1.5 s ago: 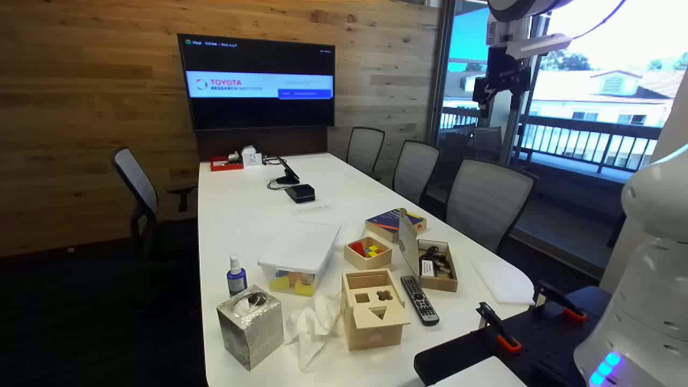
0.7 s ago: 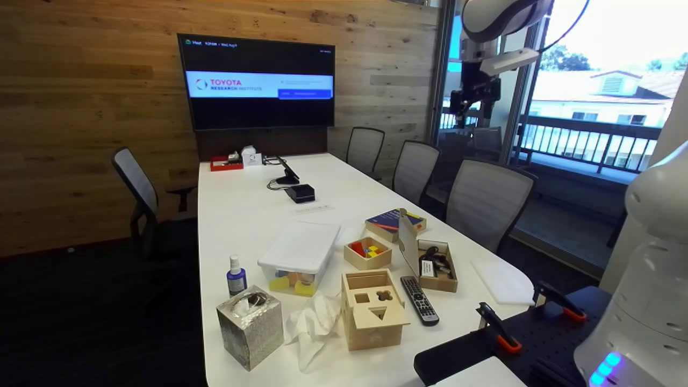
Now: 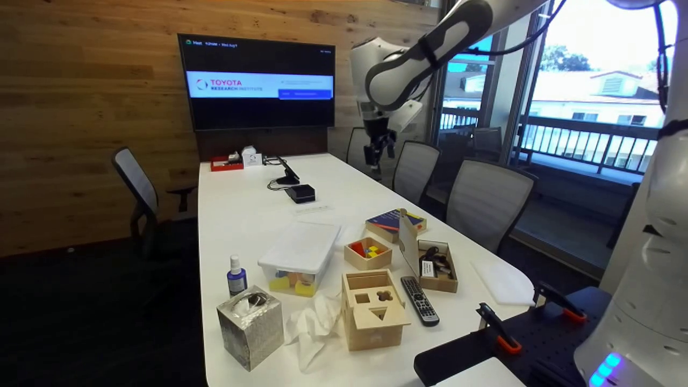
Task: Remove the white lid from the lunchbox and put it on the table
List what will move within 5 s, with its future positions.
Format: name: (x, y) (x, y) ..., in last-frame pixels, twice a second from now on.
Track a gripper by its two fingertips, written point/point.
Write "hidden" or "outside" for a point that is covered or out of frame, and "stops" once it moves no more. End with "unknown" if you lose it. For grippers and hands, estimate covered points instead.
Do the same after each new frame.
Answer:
gripper: (390, 157)/(378, 172) (347, 193)/(338, 211) (319, 212)/(310, 231) (308, 233)/(301, 251) (298, 244)/(292, 261) (291, 252)/(285, 272) (291, 253)/(282, 275) (296, 254)/(289, 274) (291, 256)/(287, 267) (289, 255)/(286, 264) (288, 252)/(285, 260)

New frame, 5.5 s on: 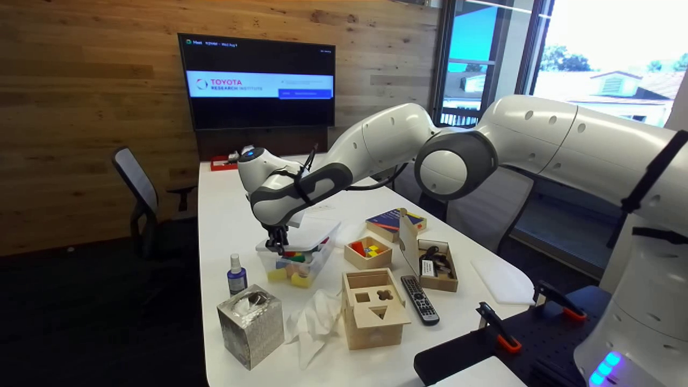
white plastic lid: (300, 232) (300, 222) (302, 225) (302, 226) (302, 226) (302, 226) (303, 225) (305, 222) (307, 219) stops
gripper: (284, 245)/(282, 254) (285, 229)/(282, 237) (291, 197)/(288, 206) (299, 191)/(293, 206) (304, 215)/(296, 233) (304, 226)/(297, 245) (305, 226)/(298, 246) (310, 223)/(304, 242) (318, 219)/(312, 238) (325, 212)/(319, 230) (328, 206)/(321, 224)

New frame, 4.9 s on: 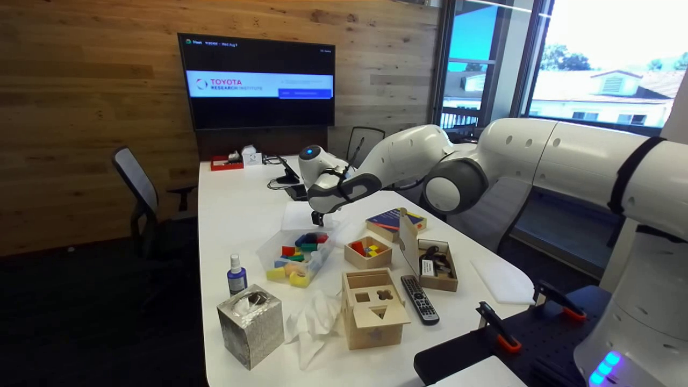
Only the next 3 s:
gripper: (328, 207)/(321, 224) (327, 205)/(320, 222) (318, 198)/(309, 215) (317, 199)/(310, 216) (320, 188)/(314, 204) (318, 177)/(315, 190) (322, 168)/(319, 180)

